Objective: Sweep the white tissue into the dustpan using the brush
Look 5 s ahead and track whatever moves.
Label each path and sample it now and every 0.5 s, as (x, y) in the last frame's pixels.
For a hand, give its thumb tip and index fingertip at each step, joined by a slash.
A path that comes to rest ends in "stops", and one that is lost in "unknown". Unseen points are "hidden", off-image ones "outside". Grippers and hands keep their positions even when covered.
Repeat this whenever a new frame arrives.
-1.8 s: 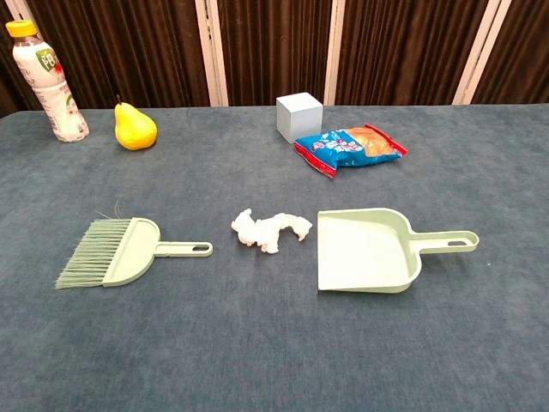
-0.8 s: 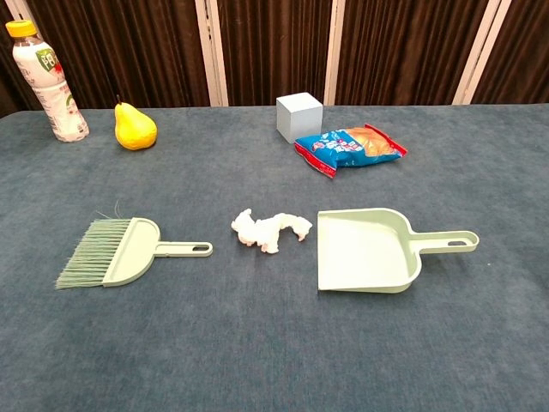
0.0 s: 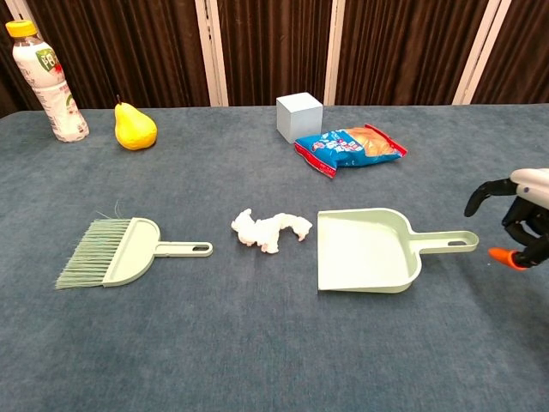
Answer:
pale green hand brush: (125, 252) (125, 252) (125, 252) (125, 252) (125, 252) (125, 252) (125, 252) (125, 252) (125, 252) (125, 252) (138, 245)
pale green dustpan: (379, 249) (379, 249) (379, 250) (380, 253) (382, 258) (383, 257) (391, 253) (395, 248) (399, 250) (403, 252) (401, 257)
left robot hand: outside outside outside outside outside outside (91, 189)/(101, 155) (148, 220)/(155, 195) (163, 242)/(169, 220) (167, 258)/(172, 239) (179, 245)/(182, 227)
right robot hand: (490, 251)/(468, 215) (460, 254)/(443, 223) (450, 256)/(438, 233) (448, 256)/(439, 237) (450, 254)/(439, 236) (454, 248)/(443, 231) (461, 242)/(449, 225) (465, 238)/(453, 221) (469, 240)/(457, 223) (474, 241)/(461, 225) (471, 244)/(458, 227)

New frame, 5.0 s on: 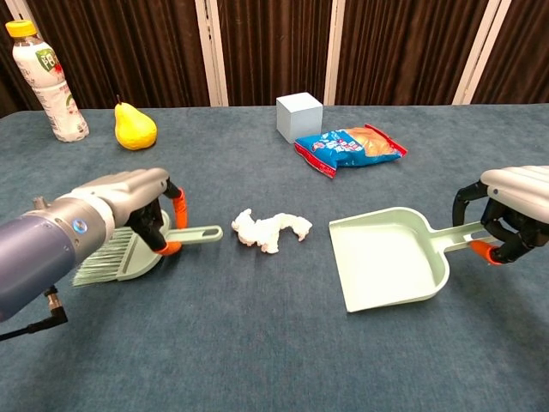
pale green hand brush: (138, 245) (162, 222) (208, 218) (278, 209) (338, 174) (332, 145) (308, 182) (343, 195) (375, 174) (355, 127) (278, 86)
pale green dustpan: (401, 257) (386, 242) (384, 233) (387, 230) (390, 230) (393, 233) (392, 233) (391, 235) (394, 238) (396, 243) (395, 247)
crumpled white tissue: (269, 231) (269, 231) (271, 231) (285, 231) (309, 229) (319, 227) (323, 226) (339, 230) (360, 238) (370, 242) (371, 239)
left robot hand: (179, 245)/(182, 227) (197, 216)/(199, 197) (244, 211)/(244, 192) (314, 196)/(311, 178) (369, 151)/(362, 133) (357, 121)/(350, 103) (332, 162)/(327, 143) (372, 175)/(366, 155) (404, 154)/(397, 134) (377, 107)/(370, 88) (294, 64)/(286, 43)
right robot hand: (471, 244)/(458, 227) (454, 230)/(444, 213) (451, 222)/(442, 206) (454, 219)/(445, 202) (457, 218)/(447, 202) (459, 222)/(450, 206) (459, 223)/(449, 207) (458, 223)/(448, 208) (462, 227)/(452, 212) (466, 230)/(453, 211) (472, 225)/(443, 183)

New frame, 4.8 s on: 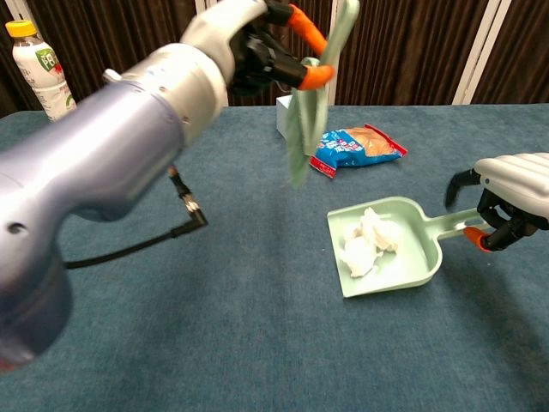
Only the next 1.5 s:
pale green hand brush: (316, 93) (217, 88) (132, 131) (99, 185)
left robot hand: (332, 72)/(325, 52) (233, 70)/(229, 46) (125, 124)/(141, 81) (58, 181)/(94, 115)
right robot hand: (465, 230)/(449, 207) (486, 216)/(450, 164) (505, 206)/(468, 151) (512, 205)/(474, 148)

